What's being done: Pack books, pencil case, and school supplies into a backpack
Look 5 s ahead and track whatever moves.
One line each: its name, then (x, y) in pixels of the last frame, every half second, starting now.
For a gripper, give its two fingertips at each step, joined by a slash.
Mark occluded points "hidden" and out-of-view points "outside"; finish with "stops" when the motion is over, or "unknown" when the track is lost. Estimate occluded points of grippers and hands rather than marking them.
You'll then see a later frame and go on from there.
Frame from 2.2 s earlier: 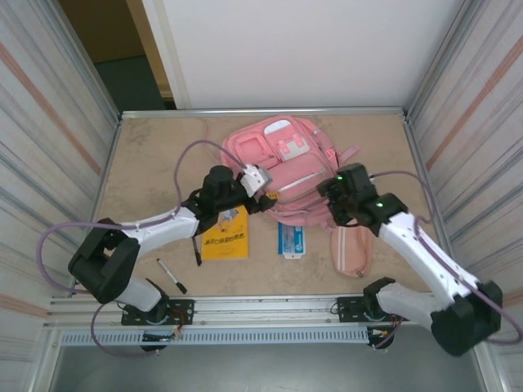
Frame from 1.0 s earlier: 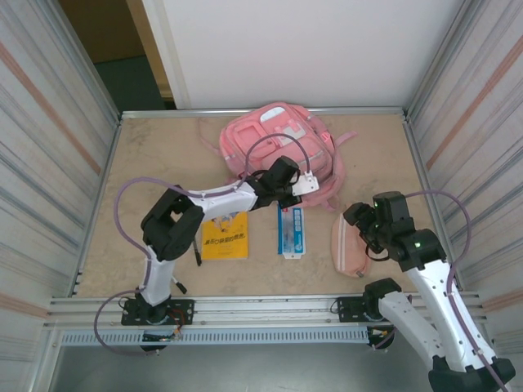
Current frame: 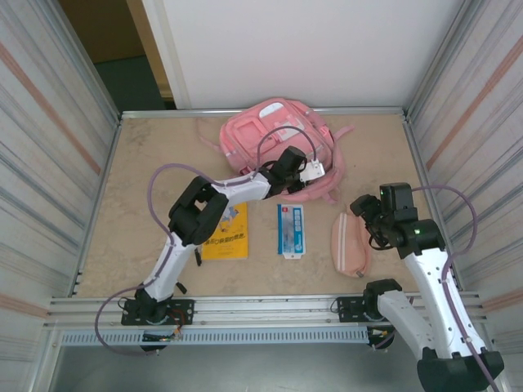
pink backpack: (281, 149) (281, 152) (284, 158) (281, 160) (279, 159) (279, 157) (279, 155) stops
robot's left gripper: (305, 169)/(307, 174) (300, 163)/(300, 164) (289, 141)/(289, 142) (281, 135)/(282, 136) (280, 131)/(281, 132) (282, 135)/(282, 136) (287, 154)/(288, 157) (257, 123)/(273, 132) (194, 194)/(209, 190) (204, 217)/(219, 211) (199, 212)/(215, 206)
robot's right gripper: (359, 203)/(374, 223) (347, 206)/(362, 225) (323, 201)/(338, 217) (308, 195)/(323, 210) (308, 200)/(321, 213) (322, 192)/(339, 207) (310, 221)/(329, 231) (270, 225)/(287, 228) (234, 228)/(249, 229) stops

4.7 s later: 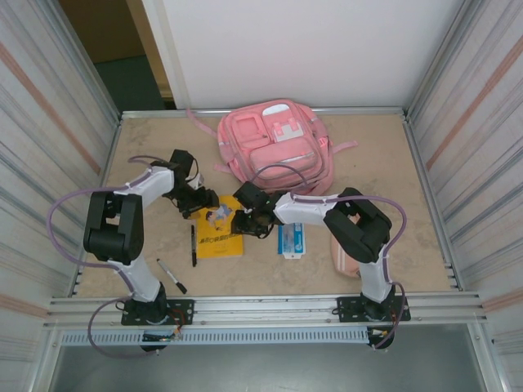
yellow book: (219, 226) (219, 226) (221, 226) (223, 226) (224, 226) (224, 226) (224, 226) (225, 225) (228, 221) stops
robot's left gripper: (202, 214)/(218, 208) (197, 212)/(213, 206) (205, 213)/(219, 206) (206, 207)/(220, 200) (204, 212)/(218, 204) (209, 213)/(223, 205) (203, 214)/(218, 207) (209, 213)/(221, 207) (214, 205)/(221, 201) (216, 207)/(223, 204) (221, 212)/(224, 210)
robot's right gripper: (235, 227)/(243, 228) (238, 227)/(246, 229) (240, 223)/(251, 225) (240, 219)/(248, 220) (244, 215)/(254, 216) (248, 215)/(259, 216) (243, 226)/(251, 226) (243, 225)/(247, 225) (246, 225)/(249, 225) (246, 224)/(249, 225) (245, 221)/(255, 221)

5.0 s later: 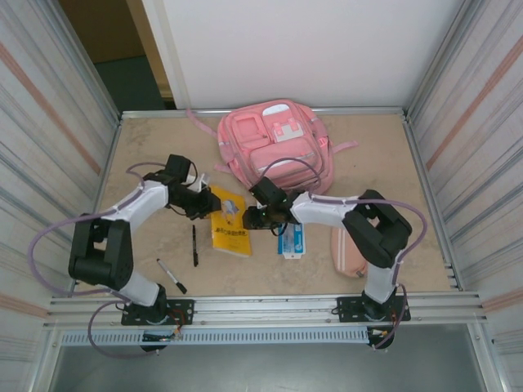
pink backpack: (277, 151) (277, 151) (277, 151) (277, 151) (277, 151) (276, 150) (277, 150) (282, 155) (287, 166) stops
yellow book: (230, 220) (236, 185) (267, 168) (290, 168) (344, 169) (362, 178) (354, 188) (328, 189) (308, 168) (290, 162) hidden
robot's left gripper: (221, 211)/(224, 210) (226, 177)/(228, 175) (263, 165)/(264, 162) (274, 165)/(274, 162) (274, 155)/(283, 158) (283, 168)/(290, 182) (287, 168)/(287, 168) (283, 129)/(283, 129) (288, 133)/(288, 133) (294, 136)/(294, 136) (291, 137)/(291, 137)
robot's right gripper: (245, 220)/(255, 220) (272, 193)/(295, 193) (285, 191)/(295, 209) (304, 188)/(304, 188) (354, 185)/(355, 186) (367, 195)/(367, 196) (364, 202)/(364, 203) (341, 200)/(341, 201) (316, 178)/(317, 178) (289, 175)/(290, 176) (266, 172)/(267, 176)

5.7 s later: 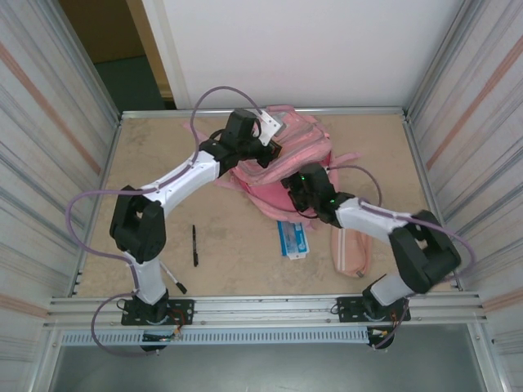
pink backpack: (283, 162) (271, 160) (268, 160) (267, 160) (266, 160) (263, 162) (255, 161) (250, 165) (254, 167) stops
blue stationery pack: (292, 231) (293, 232) (294, 232) (294, 232) (294, 232) (294, 232) (299, 223) (308, 214) (308, 212) hidden hidden
robot's left gripper: (280, 146)/(281, 146) (274, 167)/(274, 167) (270, 168)/(272, 170) (207, 145)/(226, 144) (208, 160)/(224, 154) (222, 162)/(223, 162) (222, 178)/(222, 178) (226, 194)/(226, 194) (229, 194)/(229, 194) (231, 192)/(231, 192) (232, 190)/(232, 190)
robot's right gripper: (283, 176)/(290, 189) (330, 191)/(343, 202) (331, 211)/(347, 220) (302, 217)/(320, 220) (282, 221)/(300, 222) (271, 220)/(289, 221) (283, 191)/(297, 195) (280, 191)/(295, 191) (236, 224)/(250, 218) (230, 208)/(246, 206) (246, 201)/(247, 201)

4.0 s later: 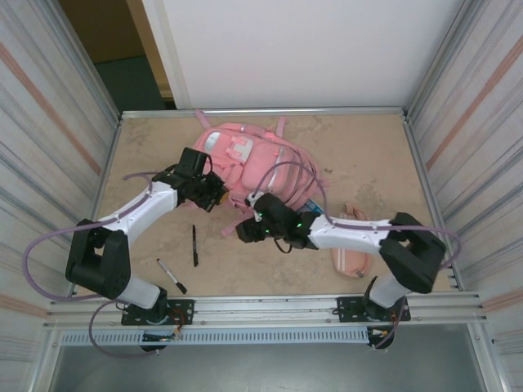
pink backpack: (254, 167) (256, 167) (258, 166) (259, 164) (260, 162) (259, 161) (257, 159) (262, 157) (270, 156) stops
robot's left gripper: (229, 194)/(229, 194) (231, 192)/(231, 192) (233, 190)/(233, 190) (228, 188)/(228, 188) (218, 182)/(218, 181) (202, 175)/(212, 159) (232, 205)/(242, 191) (232, 192)/(232, 192) (230, 169)/(237, 161) (217, 192)/(228, 178) (229, 191)/(229, 191)
robot's right gripper: (239, 224)/(252, 218) (230, 209)/(246, 206) (245, 201)/(247, 201) (264, 203)/(265, 203) (278, 209)/(279, 209) (255, 206)/(256, 206) (240, 212)/(241, 211) (260, 210)/(261, 210) (266, 200)/(267, 200) (231, 200)/(232, 200) (242, 206)/(242, 206)

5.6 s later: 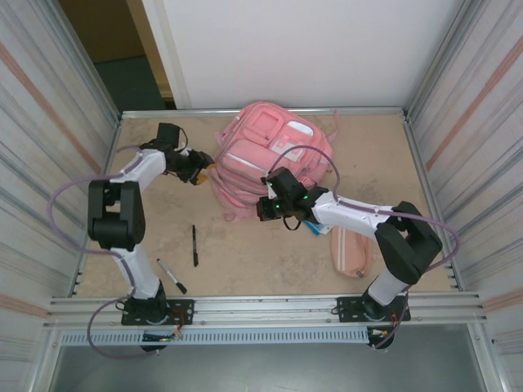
pink backpack: (271, 158) (268, 160) (267, 161) (265, 162) (261, 164) (260, 166) (260, 167) stops
blue stationery pack: (309, 214) (308, 215) (307, 215) (307, 215) (295, 219) stops
robot's left gripper: (209, 175)/(216, 166) (227, 196)/(238, 187) (229, 201)/(238, 191) (232, 199)/(232, 199) (216, 195)/(216, 195) (216, 193)/(216, 193) (211, 174)/(221, 166) (225, 183)/(231, 178) (229, 169)/(230, 169) (232, 167)/(232, 167) (233, 164)/(233, 164)
robot's right gripper: (258, 207)/(258, 207) (240, 204)/(240, 204) (238, 207)/(239, 207) (251, 209)/(251, 209) (293, 206)/(293, 206) (297, 204)/(298, 204) (308, 193)/(319, 194) (320, 198)/(335, 199) (297, 190)/(310, 189) (284, 189)/(296, 186) (291, 184)/(292, 184)

